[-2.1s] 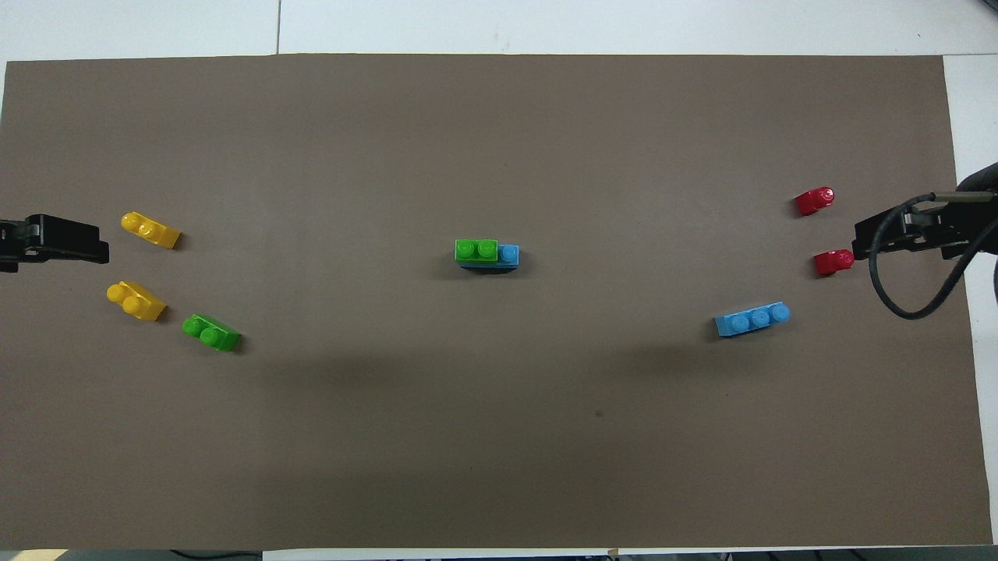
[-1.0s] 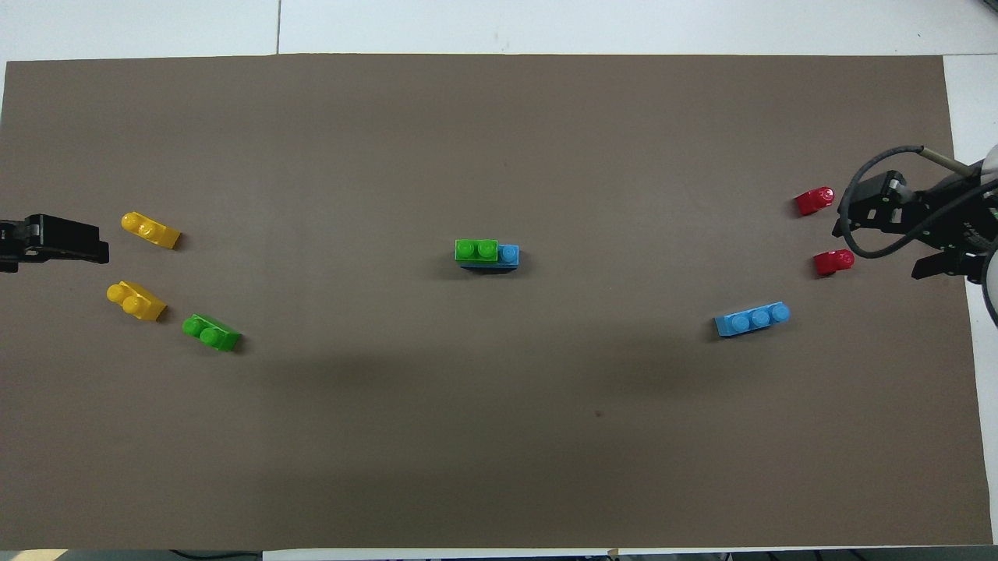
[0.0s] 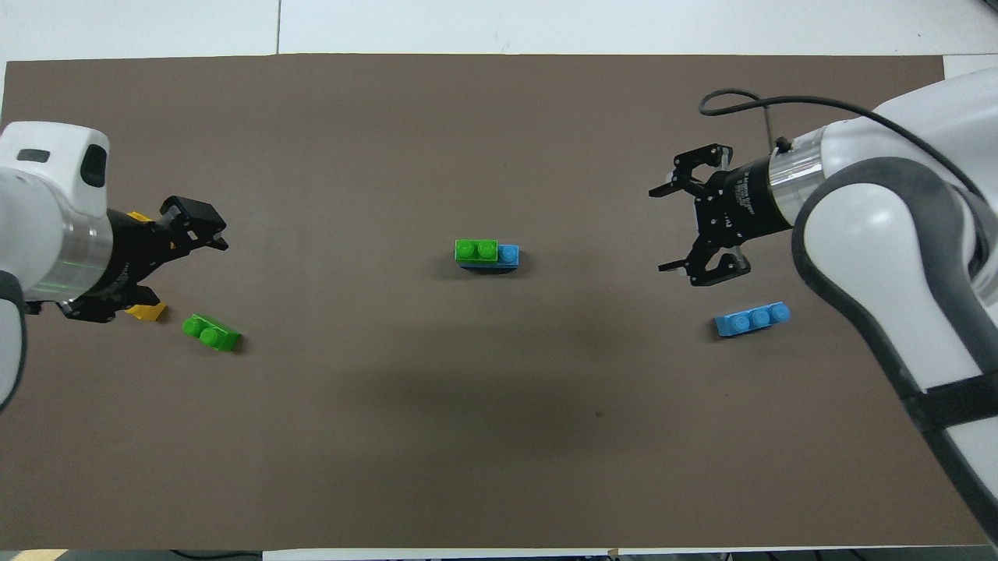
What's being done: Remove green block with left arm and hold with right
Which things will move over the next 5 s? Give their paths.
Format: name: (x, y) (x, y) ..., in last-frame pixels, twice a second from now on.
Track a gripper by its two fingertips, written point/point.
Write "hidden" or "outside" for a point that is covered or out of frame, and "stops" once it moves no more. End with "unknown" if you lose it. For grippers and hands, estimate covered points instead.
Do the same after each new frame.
robot's left gripper: (219, 242)/(156, 293) (315, 251)/(286, 323) (392, 251)/(382, 319) (420, 229)/(421, 292) (440, 225)/(447, 283) (448, 223)/(458, 280) (464, 232)/(474, 288) (469, 235)/(479, 290) (468, 234)/(478, 290) (466, 235)/(477, 289) (470, 246)/(474, 266)
robot's right gripper: (662, 265)/(653, 197) (602, 274)/(599, 211) (554, 285)/(553, 228) (537, 289)/(536, 235) (522, 292)/(522, 237) (513, 296)/(513, 242) (515, 292)/(516, 239) (513, 287)/(513, 234) (509, 274)/(509, 244) stops

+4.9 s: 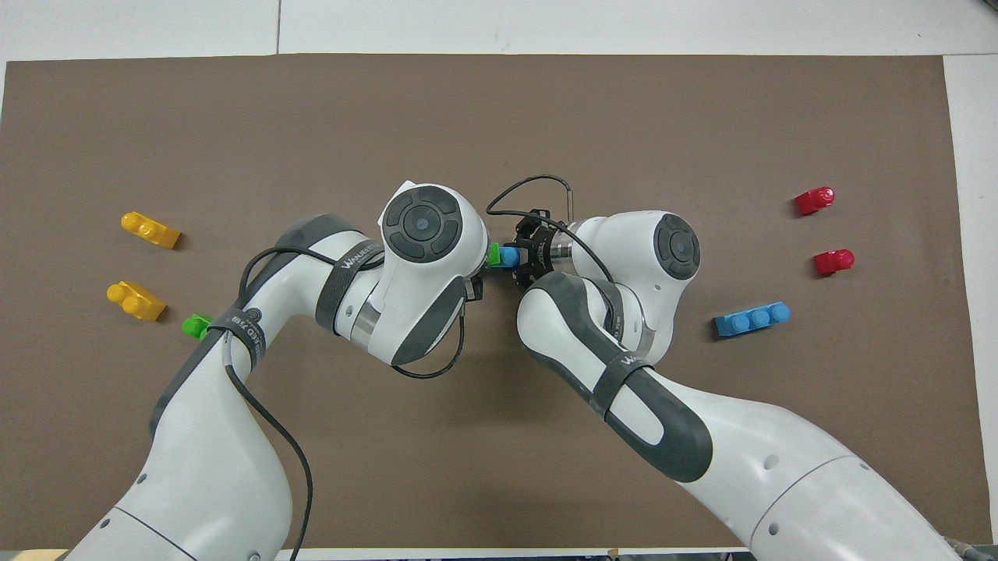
green block: (480, 254) (471, 249) (412, 237) (327, 238) (259, 242) (234, 256) (229, 260) (223, 259) stops
long blue block: (490, 257) (490, 257) (495, 253) (568, 221) (654, 219) (709, 224) (738, 224) stops
robot's left gripper: (470, 246)/(474, 266) (467, 244)/(471, 265) (402, 226)/(405, 251) (318, 223)/(313, 246) (250, 226)/(242, 247) (230, 242)/(218, 260) (227, 244)/(215, 262) (222, 242)/(210, 259) (224, 235)/(200, 268) (204, 222)/(169, 269) (177, 209)/(127, 254)
robot's right gripper: (509, 266)/(509, 247) (509, 266)/(509, 246) (513, 263)/(513, 243) (578, 230)/(576, 210) (673, 226)/(669, 206) (731, 231)/(727, 212) (751, 232)/(748, 213) (750, 232)/(748, 213) (748, 235)/(746, 215) (750, 245)/(745, 200) (754, 243)/(746, 188)

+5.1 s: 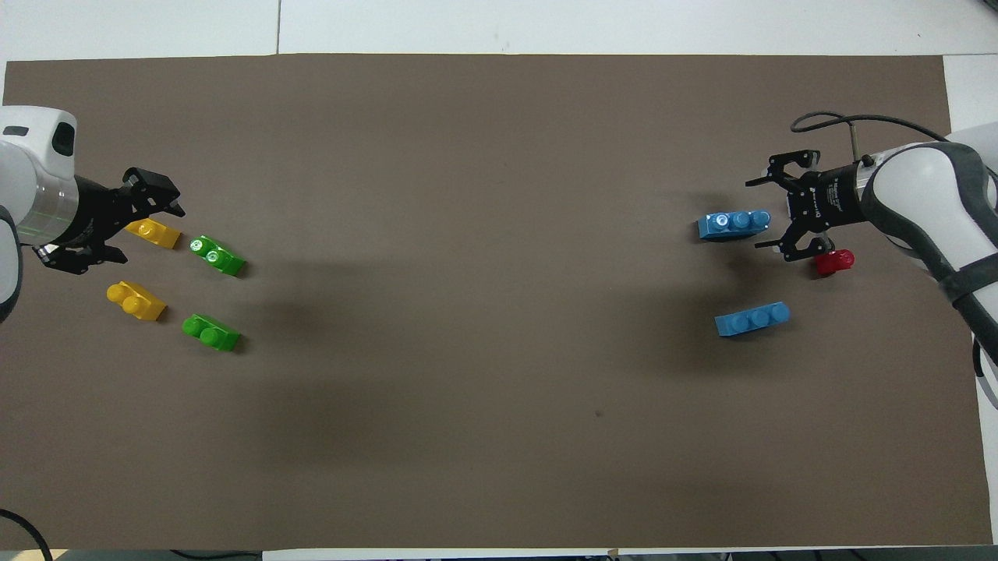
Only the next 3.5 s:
robot's left gripper: (174, 210)/(119, 252) (151, 236)/(79, 260) (143, 245)/(63, 259) (133, 250)/(49, 255) (123, 246)/(38, 254) stops
robot's right gripper: (760, 242)/(750, 186) (816, 227)/(793, 168) (883, 214)/(833, 161) (921, 242)/(841, 216) (959, 238)/(870, 233) (958, 244)/(869, 240) (969, 248)/(878, 246) (968, 256)/(878, 255)

